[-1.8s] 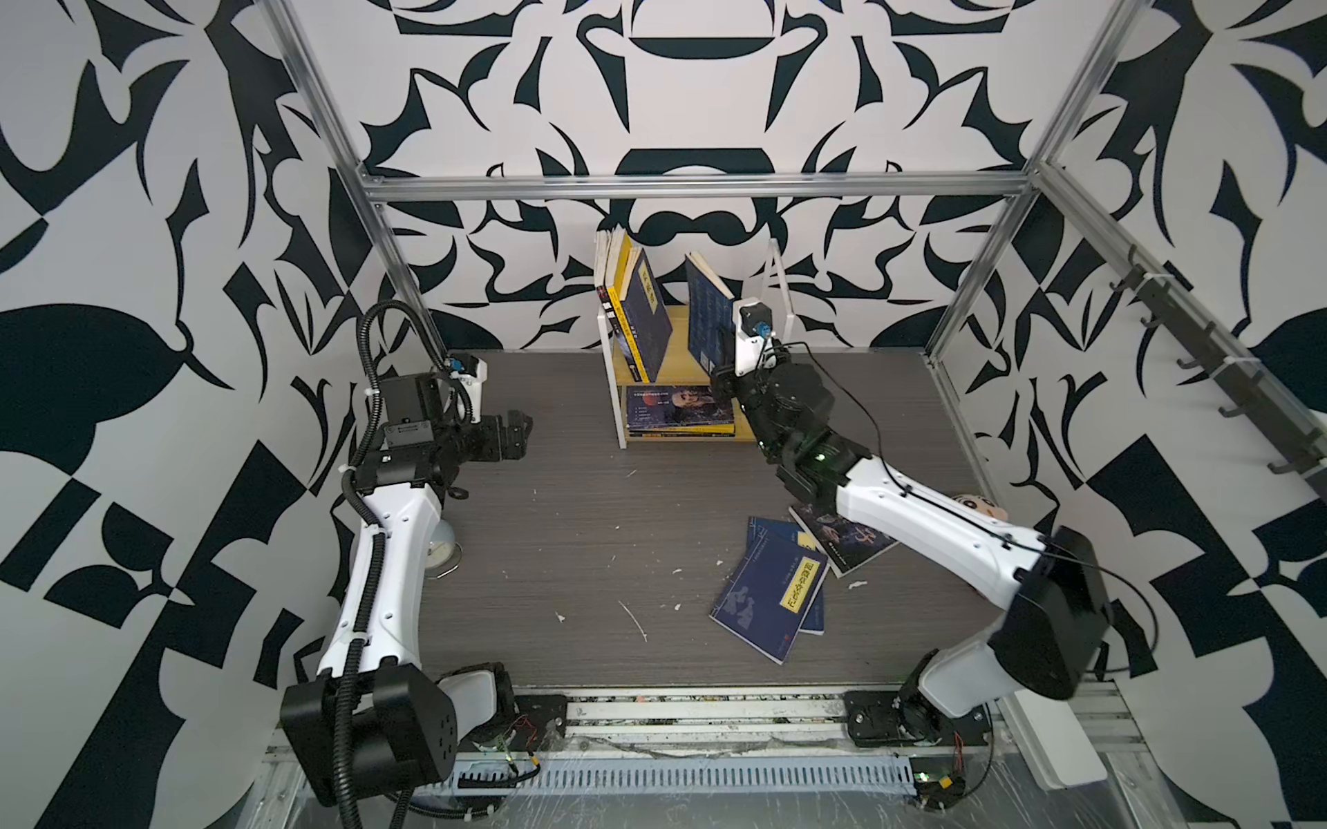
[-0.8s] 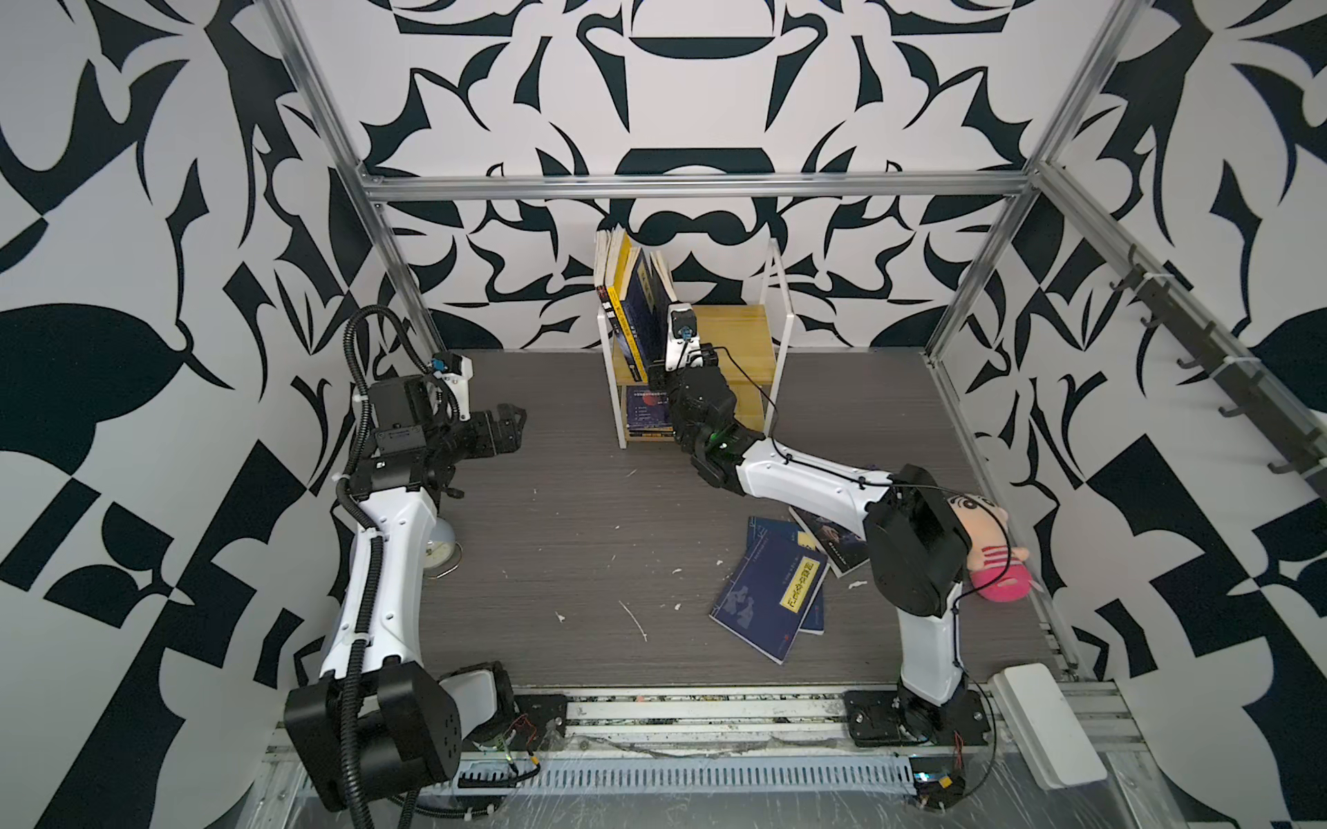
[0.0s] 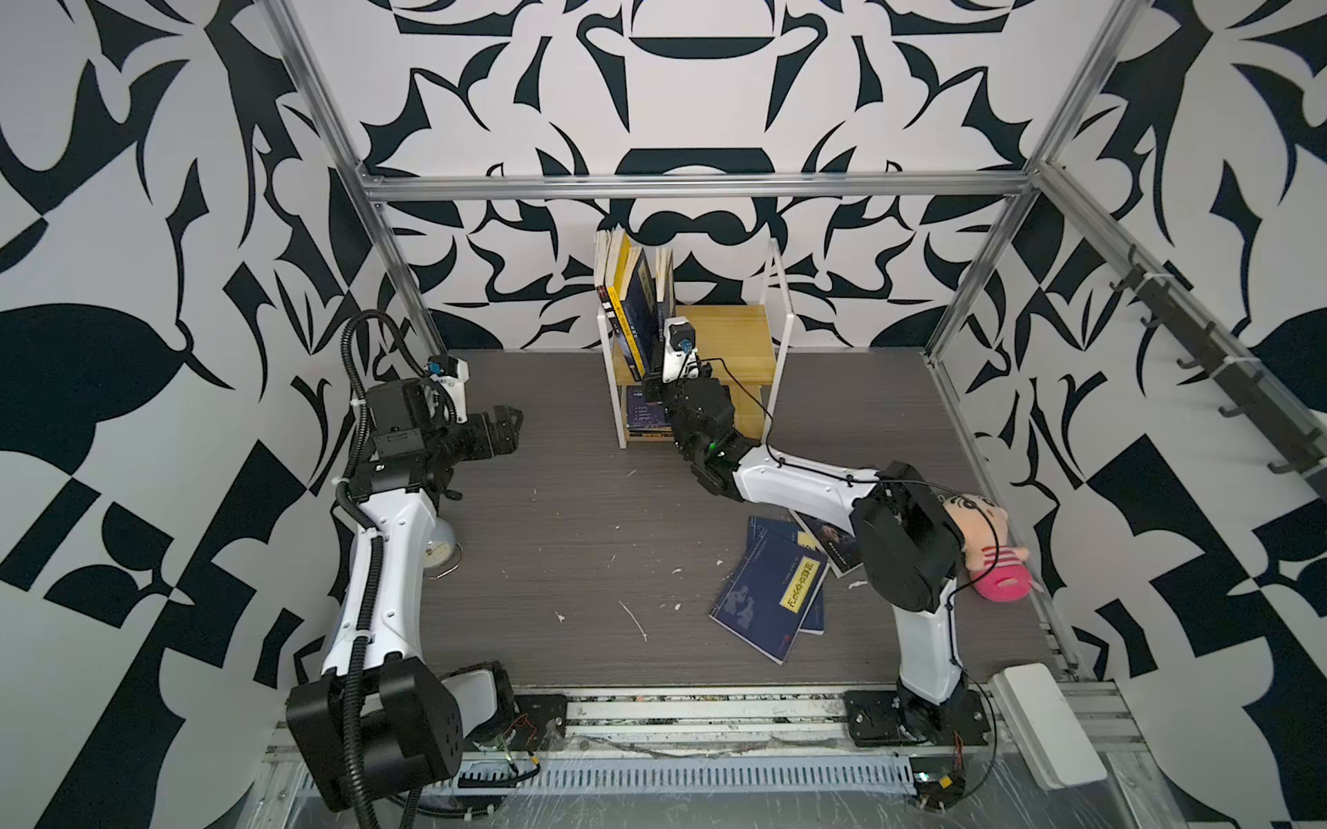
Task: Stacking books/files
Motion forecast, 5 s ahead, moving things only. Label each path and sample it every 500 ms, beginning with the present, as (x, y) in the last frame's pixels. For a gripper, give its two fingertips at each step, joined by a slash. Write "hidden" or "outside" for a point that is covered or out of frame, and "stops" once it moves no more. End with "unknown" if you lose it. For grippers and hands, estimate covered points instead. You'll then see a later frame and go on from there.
robot's left gripper: (465, 422)/(517, 416) (461, 424)/(513, 416) (461, 423)/(513, 415) (462, 423)/(513, 415) (461, 423)/(513, 415) (471, 428)/(520, 421) (553, 445)/(592, 444) (668, 511)/(702, 521) (724, 540)/(753, 548) (736, 554)/(759, 557) (720, 544)/(735, 540)
robot's right gripper: (653, 338)/(665, 336) (648, 362)/(664, 357) (698, 348)/(698, 348) (699, 332)/(699, 332) (670, 329)/(670, 329) (682, 338)/(686, 337) (741, 400)/(775, 394) (788, 518)/(818, 524) (804, 570)/(829, 581) (790, 572)/(806, 579) (769, 555)/(780, 559)

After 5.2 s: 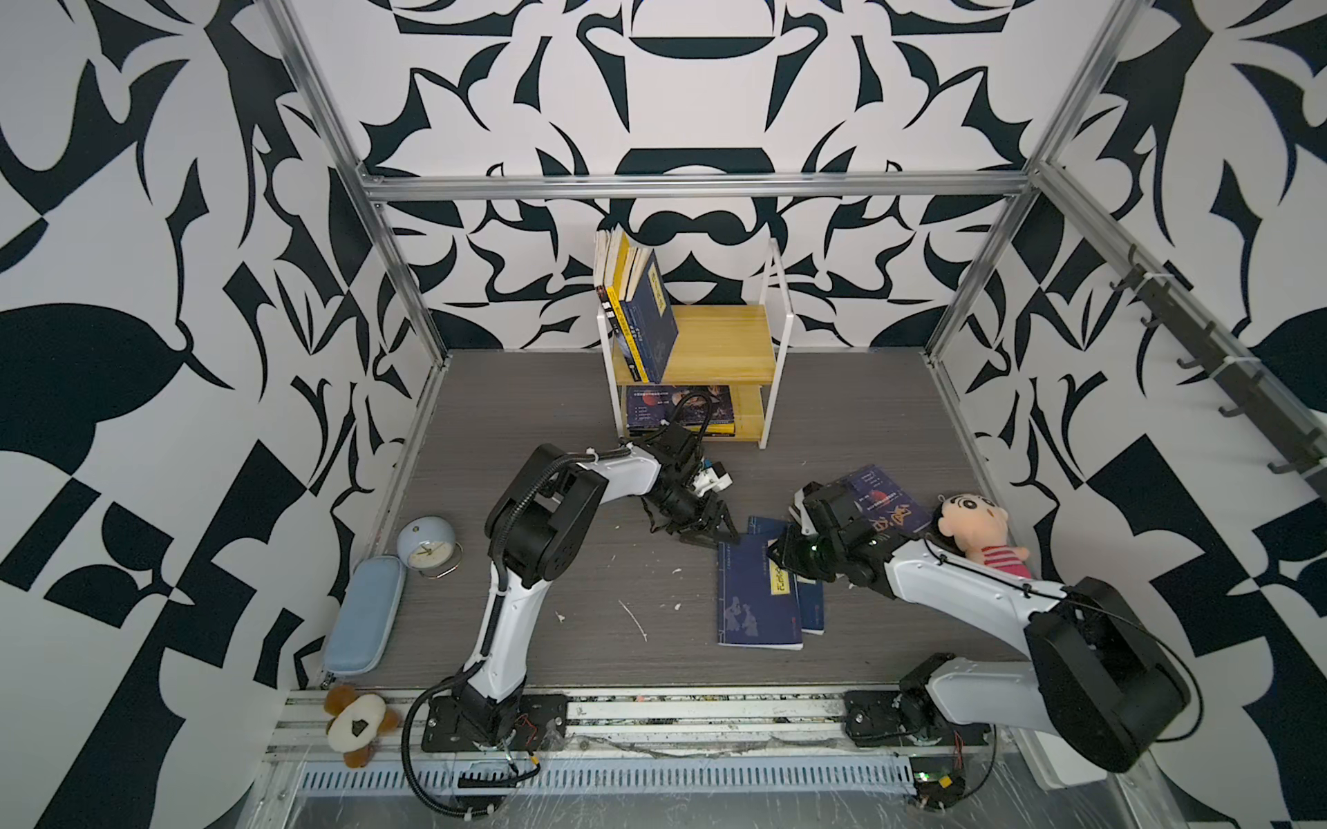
dark blue book with yellow label: (759, 589) (761, 589) (714, 520) (657, 443) (628, 403) (623, 390) (656, 390) (672, 367) (675, 328) (676, 313) (678, 313)
robot's left gripper: (722, 545)/(736, 542) (731, 544)/(732, 544) (719, 503)/(721, 503) (620, 410)/(622, 410) (565, 381)/(567, 381) (564, 383)/(566, 382) (545, 386)/(567, 381) (509, 437)/(553, 430) (500, 434)/(545, 430) stops
robot's right gripper: (768, 553)/(775, 556) (769, 551)/(772, 553) (761, 525)/(787, 527) (732, 474)/(762, 456) (610, 442)/(647, 419) (570, 428)/(601, 407) (631, 433)/(632, 432) (720, 334)/(722, 334) (683, 330)/(684, 330) (683, 324)/(685, 324) (680, 335)/(682, 334)

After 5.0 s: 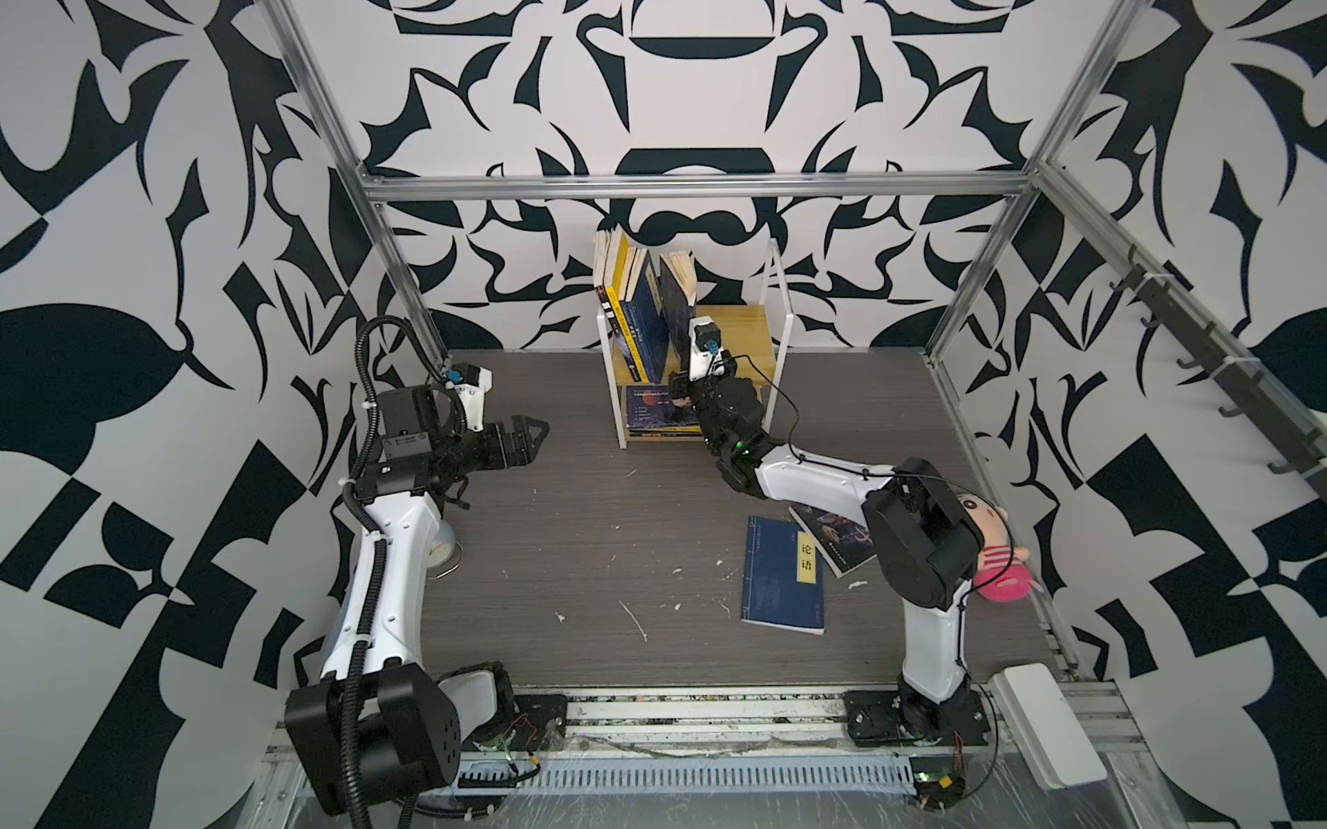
dark blue book with yellow label: (678, 313) (672, 315) (666, 318) (666, 317) (670, 313) (699, 330) (707, 352) (706, 349) (706, 348) (707, 341) (709, 308)
robot's right gripper: (680, 335)/(682, 334) (673, 339)/(675, 338) (654, 362)/(669, 356) (657, 393)/(677, 382) (662, 385)/(673, 379) (683, 388)/(690, 384) (681, 376)/(706, 349) (703, 408)/(717, 372) (733, 387)/(738, 370) (736, 373)/(737, 373) (725, 323)/(726, 323)

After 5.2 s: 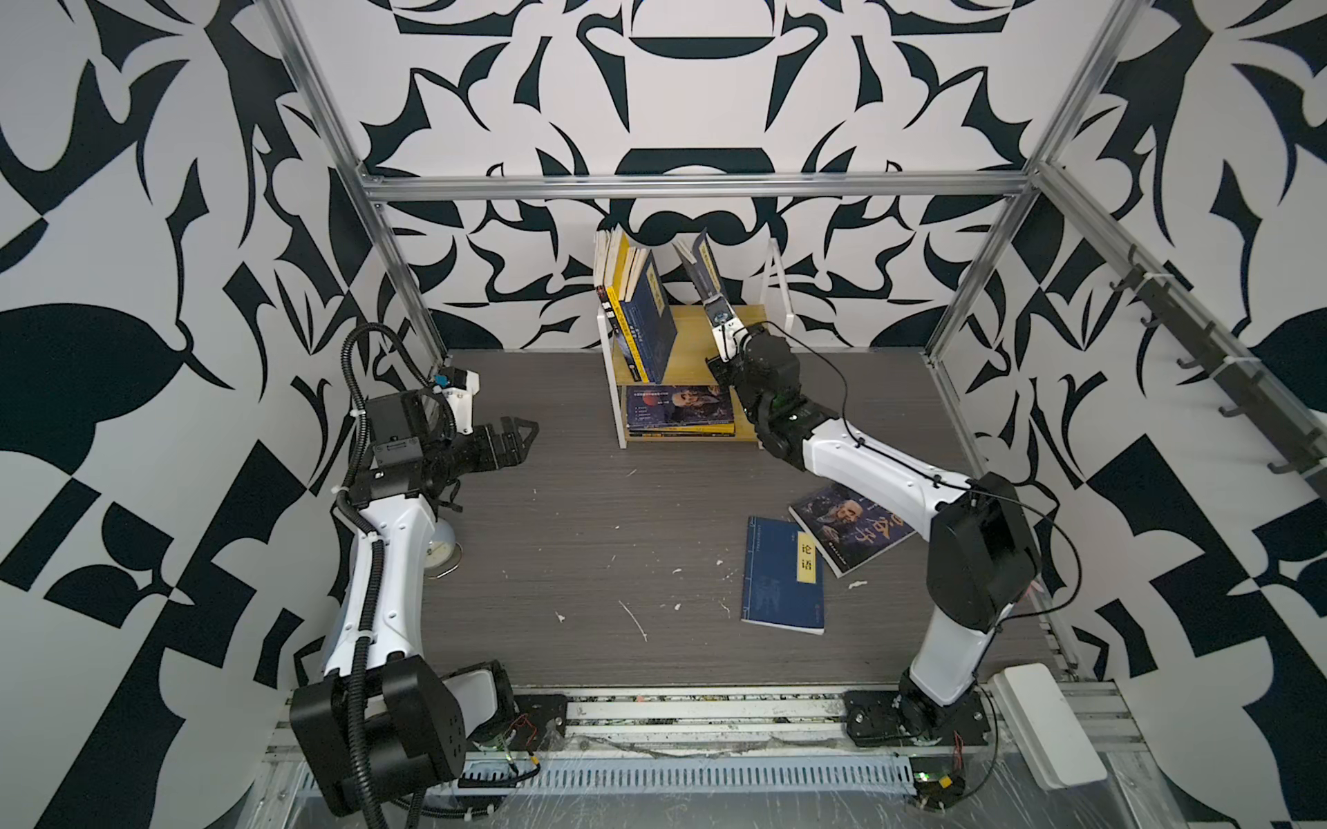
dark blue book with yellow label: (709, 292) (681, 306) (663, 313) stops
robot's right gripper: (723, 323)/(723, 323) (683, 353)/(683, 353) (678, 360)/(679, 360) (667, 356)/(671, 354) (657, 367)/(667, 361) (660, 416)/(678, 403) (699, 350)/(699, 350) (704, 335)/(704, 335) (681, 327)/(681, 327) (677, 326)/(677, 326) (702, 328)/(720, 322)

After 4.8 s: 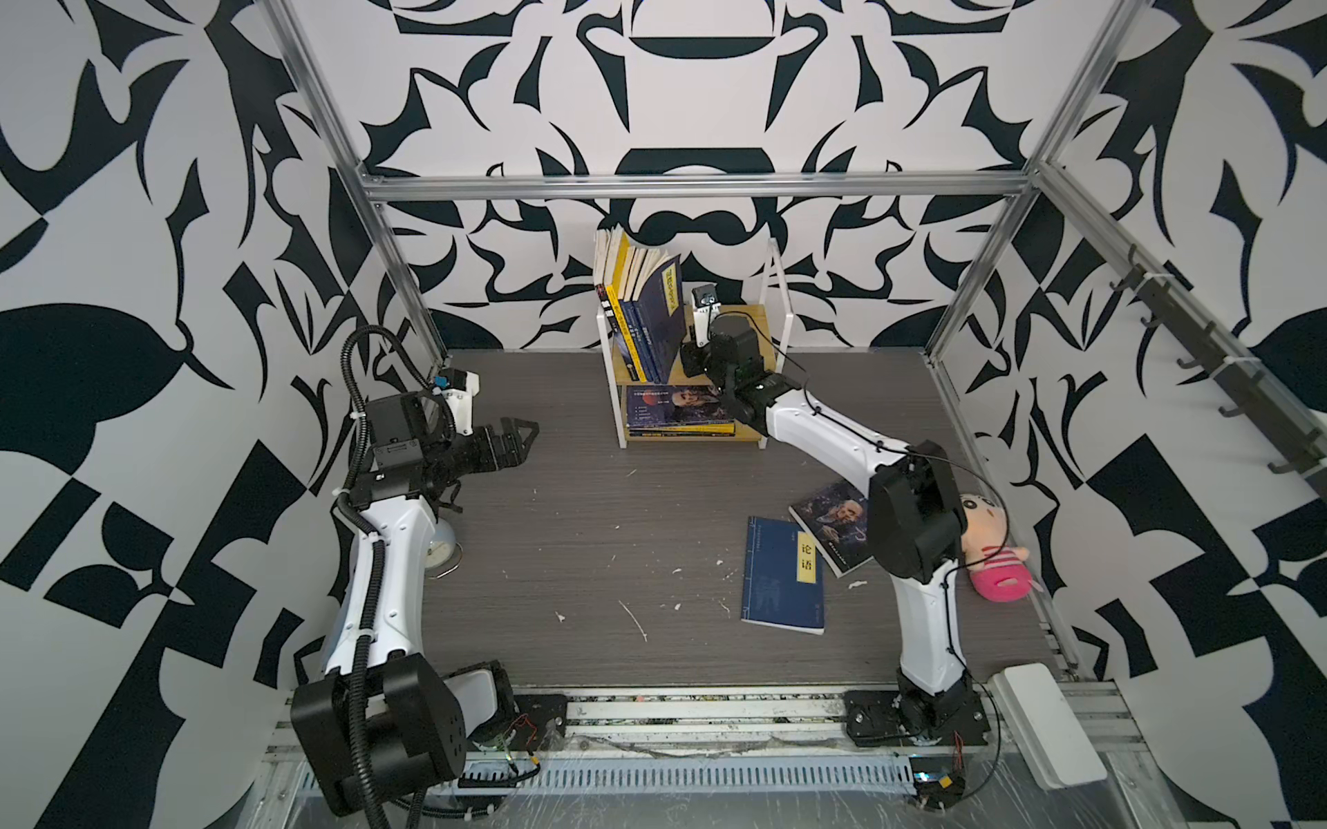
purple book with portrait cover: (854, 518) (854, 518) (854, 518) (854, 518) (854, 518) (854, 518) (854, 510) (863, 477) (861, 431) (756, 358) (724, 339)
robot's left gripper: (489, 434)/(533, 428) (491, 433)/(535, 427) (541, 444)/(580, 440) (721, 480)/(757, 506) (800, 471)/(839, 492) (796, 491)/(825, 501) (815, 515)/(830, 514) (832, 488)/(836, 489) (815, 426)/(818, 430) (699, 372)/(701, 375) (681, 366)/(683, 368)
robot's right gripper: (688, 329)/(691, 328) (750, 382)/(779, 376) (847, 476)/(882, 486) (882, 510)/(908, 534) (882, 523)/(904, 549) (876, 520)/(895, 545) (873, 505)/(887, 526) (876, 483)/(894, 511) (886, 410)/(894, 424) (826, 378)/(827, 368) (736, 384)/(736, 369)

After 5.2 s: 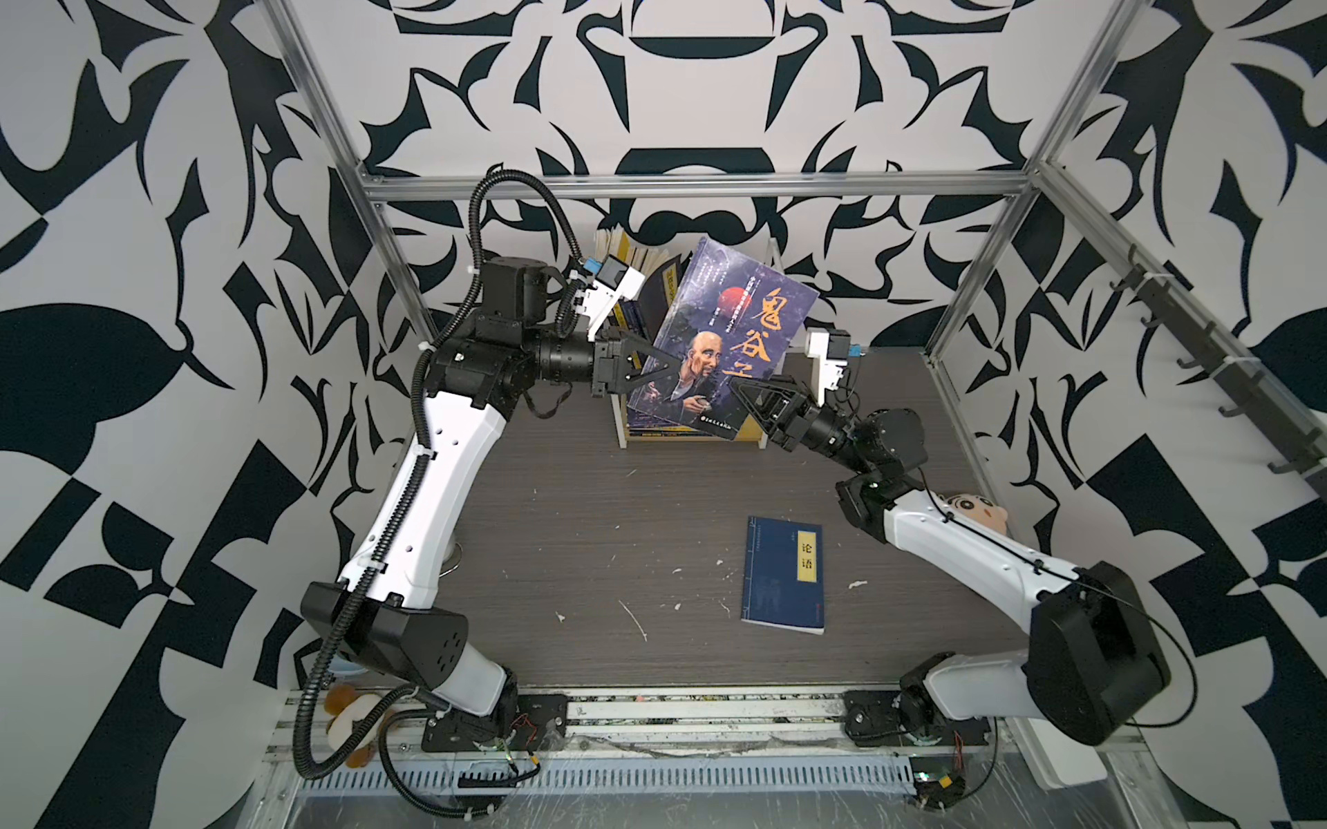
purple book with portrait cover: (721, 338) (695, 375) (656, 458) (649, 495) (628, 466) (621, 456) (616, 448) (616, 452) (654, 439) (693, 427) (688, 410)
robot's left gripper: (675, 362)/(676, 364) (594, 341)/(623, 375) (582, 404)/(606, 454) (606, 457)/(617, 497) (600, 450)/(603, 452) (583, 451)/(585, 447) (585, 445)/(586, 440) (580, 452)/(585, 440) (513, 453)/(555, 438) (469, 436)/(522, 433) (480, 435)/(531, 434)
robot's right gripper: (730, 381)/(730, 379) (714, 409)/(715, 408) (689, 501)/(689, 499) (677, 499)/(677, 496) (677, 497)/(681, 456) (630, 509)/(636, 466) (619, 510)/(624, 469) (623, 464)/(623, 462) (697, 459)/(698, 457) (695, 441)/(695, 439) (688, 413)/(688, 411)

